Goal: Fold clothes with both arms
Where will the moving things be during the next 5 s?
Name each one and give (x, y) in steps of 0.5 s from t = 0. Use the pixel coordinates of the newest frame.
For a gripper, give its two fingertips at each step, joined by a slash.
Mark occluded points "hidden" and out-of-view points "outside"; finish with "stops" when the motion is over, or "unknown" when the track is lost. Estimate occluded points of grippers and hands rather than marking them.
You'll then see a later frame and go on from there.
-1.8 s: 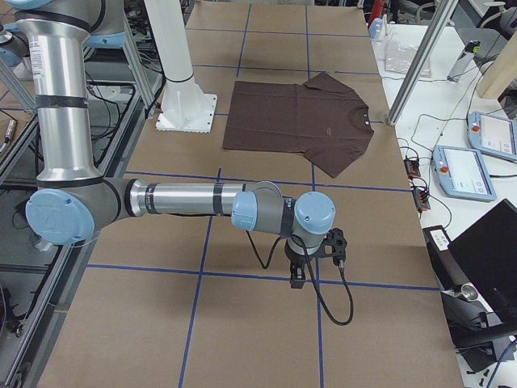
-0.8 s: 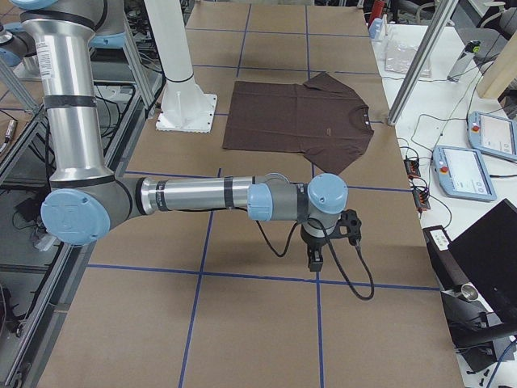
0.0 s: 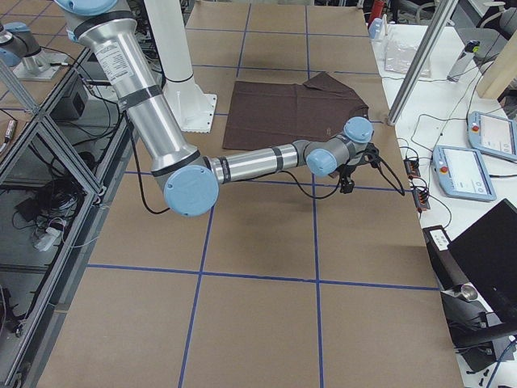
robot's right gripper: (335, 172)/(342, 192) (339, 161)/(345, 179) (336, 158)/(341, 174) (334, 163)/(339, 179) (332, 167)/(336, 181) (332, 171)/(334, 179) (334, 170)/(334, 171) (337, 144)/(337, 145) (334, 123)/(335, 123) (330, 121)/(334, 128) (327, 117)/(332, 132)

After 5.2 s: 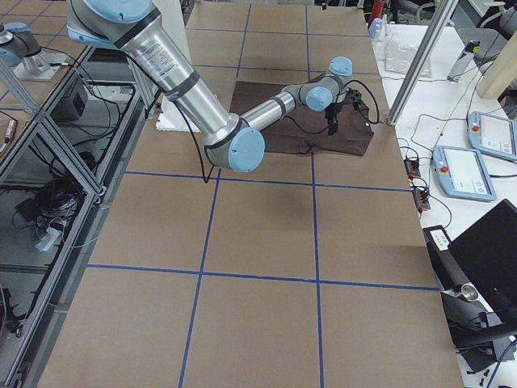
robot's left gripper: (324, 4)/(323, 10) (320, 41)/(322, 47) (322, 63)/(325, 70) (325, 65)/(328, 73) (324, 68)/(328, 76) (323, 70)/(326, 78) (323, 72)/(325, 78) (324, 74)/(325, 78) (325, 75)/(325, 75) (332, 78)/(332, 78) (333, 99)/(333, 99)
robot's right gripper: (326, 119)/(330, 134) (318, 121)/(319, 137) (312, 123)/(314, 139) stops

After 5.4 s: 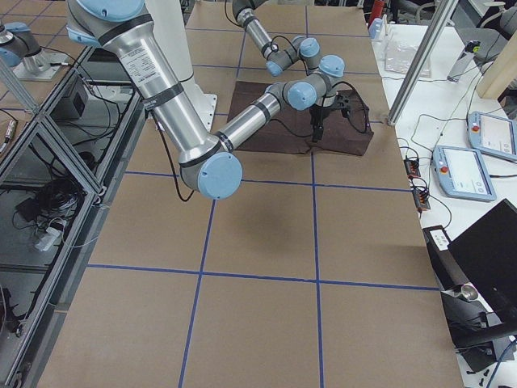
robot's left gripper: (329, 102)/(331, 105) (322, 93)/(326, 101) (307, 69)/(308, 78) (303, 62)/(303, 71) (302, 61)/(303, 70) (302, 61)/(303, 70) (303, 61)/(303, 70) (302, 60)/(303, 69) (271, 63)/(275, 69) (238, 77)/(244, 85) (234, 78)/(240, 87)
robot's right gripper: (312, 125)/(314, 141) (307, 127)/(308, 144) (276, 129)/(274, 146) (243, 132)/(238, 148) (231, 138)/(226, 153) (228, 139)/(223, 153) (226, 146)/(225, 149) (225, 144)/(225, 144) (226, 139)/(226, 140) (229, 134)/(229, 134) (231, 133)/(230, 134)

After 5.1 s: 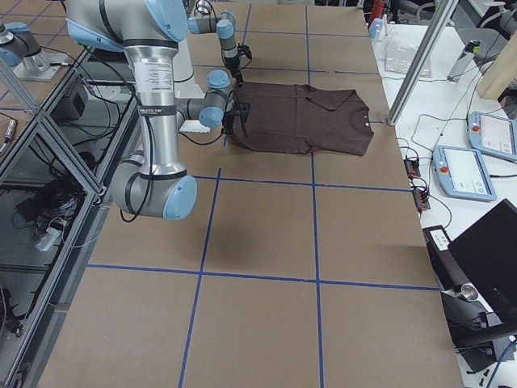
dark brown T-shirt: (298, 118) (298, 118) (298, 118) (298, 118) (297, 117) (289, 116) (284, 115) (282, 115) (280, 115) (289, 114) (294, 114)
robot's left gripper: (234, 78)/(240, 87) (235, 79)/(240, 87) (235, 80)/(240, 87) (238, 84)/(238, 85) (237, 82)/(237, 82) (225, 74)/(226, 75) (202, 63)/(202, 63) (219, 59)/(220, 59) (243, 61)/(243, 61) (276, 62)/(276, 63) (300, 69)/(300, 69)
robot's right gripper: (231, 133)/(231, 134) (231, 133)/(231, 134) (232, 133)/(232, 134) (233, 134)/(233, 134) (233, 133)/(233, 134) (217, 126)/(217, 127) (202, 119)/(202, 119) (228, 120)/(228, 121) (265, 122)/(265, 122) (300, 120)/(300, 121) (325, 126)/(325, 126)

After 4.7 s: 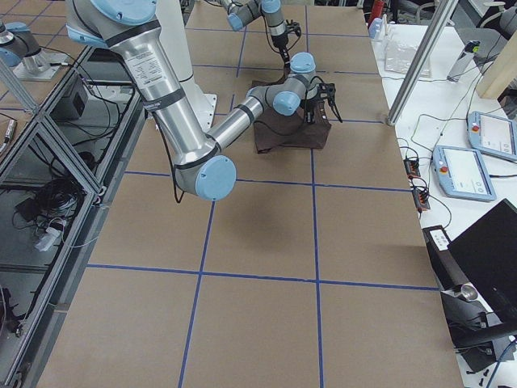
robot's left gripper: (285, 66)/(285, 66) (304, 69)/(304, 70) (308, 71)/(308, 72) (308, 71)/(309, 72) (306, 64)/(310, 72) (301, 56)/(305, 65) (300, 55)/(304, 63) stops
robot's right gripper: (310, 122)/(310, 122) (330, 130)/(330, 131) (334, 131)/(334, 132) (332, 130)/(332, 132) (321, 127)/(321, 142) (298, 127)/(297, 145) (287, 136)/(285, 149) (283, 144)/(283, 149) (280, 145)/(279, 151) (273, 147)/(273, 152) (271, 148)/(271, 148)

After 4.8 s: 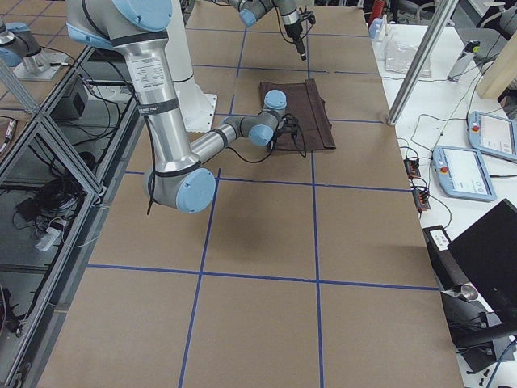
dark brown T-shirt: (296, 116) (279, 127) (261, 138) (253, 143) (253, 143) (253, 143) (253, 143) (253, 143) (255, 141) (263, 135) (280, 127)
robot's left gripper: (300, 53)/(304, 60) (300, 52)/(303, 60) (298, 52)/(302, 59) (274, 70)/(281, 76) (251, 89)/(259, 96) (250, 94)/(258, 101) (246, 96)/(254, 103) (245, 100)/(248, 103) (250, 99)/(250, 99) (276, 88)/(276, 88) (318, 88)/(318, 88)
robot's right gripper: (272, 147)/(272, 149) (259, 151)/(258, 152) (210, 155)/(210, 156) (218, 135)/(219, 148) (244, 117)/(244, 136) (247, 116)/(247, 135) (247, 117)/(247, 136) (248, 117)/(248, 136) (249, 117)/(249, 136) stops

